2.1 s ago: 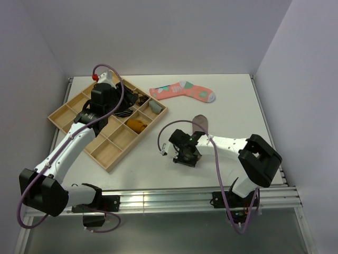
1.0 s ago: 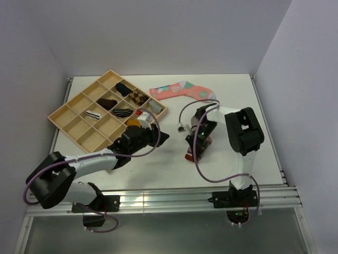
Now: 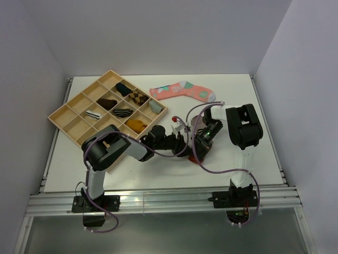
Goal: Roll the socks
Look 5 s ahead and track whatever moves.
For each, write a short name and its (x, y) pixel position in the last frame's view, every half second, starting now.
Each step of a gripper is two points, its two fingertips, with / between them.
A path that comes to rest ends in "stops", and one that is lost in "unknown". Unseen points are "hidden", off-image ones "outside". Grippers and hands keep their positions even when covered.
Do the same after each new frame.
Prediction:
taupe sock with red cuff: (200, 139) (200, 139) (200, 139) (201, 138) (201, 138) (200, 137) (197, 136) (191, 138) (188, 142) stops
robot's left gripper: (192, 151)/(194, 153) (194, 153)/(196, 156) (194, 154)/(196, 157) (193, 156)/(195, 159) (193, 157)/(195, 159) (195, 157)/(195, 157) (197, 155)/(197, 155) (186, 157)/(186, 157) (187, 164)/(187, 164) stops
robot's right gripper: (197, 162)/(198, 161) (198, 161)/(198, 161) (198, 161)/(199, 161) (199, 159)/(199, 159) (199, 158)/(200, 158) (200, 158)/(200, 158) (202, 152)/(205, 149) (205, 143)/(208, 141) (205, 141)/(207, 138) (204, 147)/(205, 144) (195, 163)/(195, 156)

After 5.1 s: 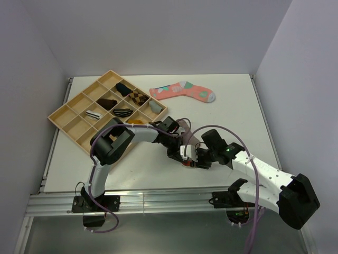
taupe sock with red cuff: (188, 142) (188, 142) (187, 142) (186, 141) (186, 142) (186, 141) (187, 141) (188, 141) (188, 142) (188, 145) (185, 149)
robot's left gripper: (186, 163)/(186, 163) (186, 163)/(186, 163) (185, 163)/(185, 163) (181, 162)/(184, 160) (176, 146)/(178, 146) (186, 148)/(188, 148) (189, 154)/(192, 155) (190, 158)/(193, 160) (195, 158)/(195, 158) (193, 161)/(193, 161) (188, 165)/(188, 165)
robot's right gripper: (194, 166)/(194, 159) (190, 169)/(190, 162) (189, 167)/(188, 161) (188, 164)/(188, 163) (193, 165)/(193, 164) (194, 163)/(194, 163) (195, 163)/(195, 162) (195, 162)/(195, 161) (195, 161)/(197, 159) (200, 149)/(202, 144) (202, 160)/(204, 151)

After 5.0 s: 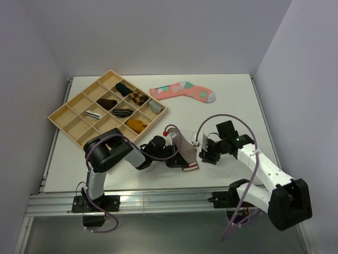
taupe sock with red cuff: (184, 149) (184, 151) (184, 151) (183, 153) (182, 156) (183, 155) (184, 155) (184, 156) (185, 156) (187, 156) (188, 156)
robot's left gripper: (188, 166)/(188, 166) (188, 170)/(188, 170) (188, 170)/(188, 170) (183, 162)/(185, 161) (166, 160)/(168, 159) (170, 161)/(172, 161) (184, 162)/(187, 164) (187, 167)/(190, 168) (190, 168)/(190, 168) (196, 166)/(196, 166) (190, 165)/(190, 165)
robot's right gripper: (202, 161)/(203, 152) (196, 175)/(194, 166) (192, 173)/(191, 169) (194, 173)/(193, 171) (192, 174)/(192, 172) (192, 169)/(191, 168) (192, 171)/(192, 170) (193, 170)/(193, 169) (194, 171)/(195, 167) (200, 167)/(202, 162) (200, 157)/(202, 152)

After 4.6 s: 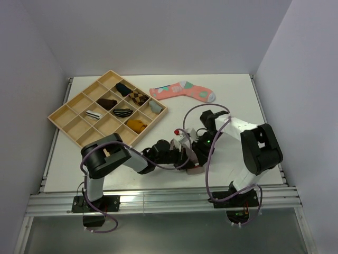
robot's left gripper: (194, 165)/(194, 165) (190, 165)/(190, 165) (189, 169)/(189, 169) (188, 169)/(188, 169) (189, 169)/(189, 169) (188, 168)/(188, 168) (179, 152)/(180, 152) (172, 160)/(173, 160) (182, 158)/(185, 160) (184, 164)/(187, 166) (183, 162)/(187, 165)
robot's right gripper: (200, 165)/(202, 160) (200, 156)/(202, 151) (203, 164)/(204, 156) (199, 178)/(197, 169) (195, 177)/(192, 169) (192, 172)/(191, 170) (192, 174)/(191, 173) (190, 169)/(190, 168) stops

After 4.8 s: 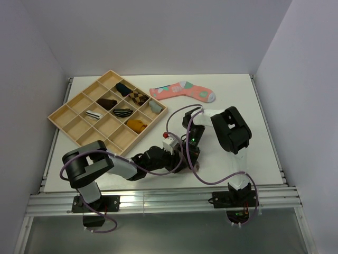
robot's left gripper: (183, 162)/(187, 165) (184, 163)/(188, 166) (184, 160)/(188, 163) (185, 164)/(189, 167) (188, 166)/(188, 167) (188, 167)/(188, 167) (185, 168)/(185, 168) (185, 168)/(185, 168) (184, 169)/(184, 169) (184, 168)/(184, 168) (177, 159)/(177, 159)
robot's right gripper: (191, 169)/(191, 168) (191, 169)/(191, 168) (191, 169)/(191, 168) (191, 169)/(191, 168) (191, 169)/(191, 168) (191, 165)/(192, 162) (200, 157)/(201, 152) (196, 172)/(195, 162) (193, 176)/(190, 166) (190, 171)/(189, 168) (185, 168)/(184, 164)

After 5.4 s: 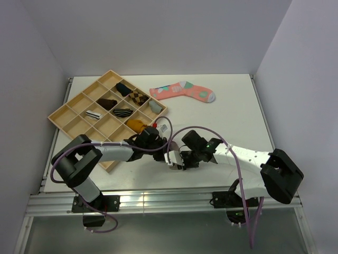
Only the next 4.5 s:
taupe sock with red cuff: (177, 155) (180, 160) (183, 161) (186, 161) (187, 161) stops
robot's left gripper: (174, 159)/(174, 159) (170, 163)/(172, 162) (173, 159)/(175, 159) (178, 155)/(178, 155) (174, 154)/(176, 154) (167, 165)/(170, 166) (183, 158)/(187, 161) (182, 161)/(187, 165) (185, 161)/(189, 166) (185, 161)/(190, 166)
robot's right gripper: (184, 167)/(184, 164) (192, 173)/(191, 170) (193, 173)/(192, 170) (193, 173)/(192, 171) (194, 170)/(194, 168) stops

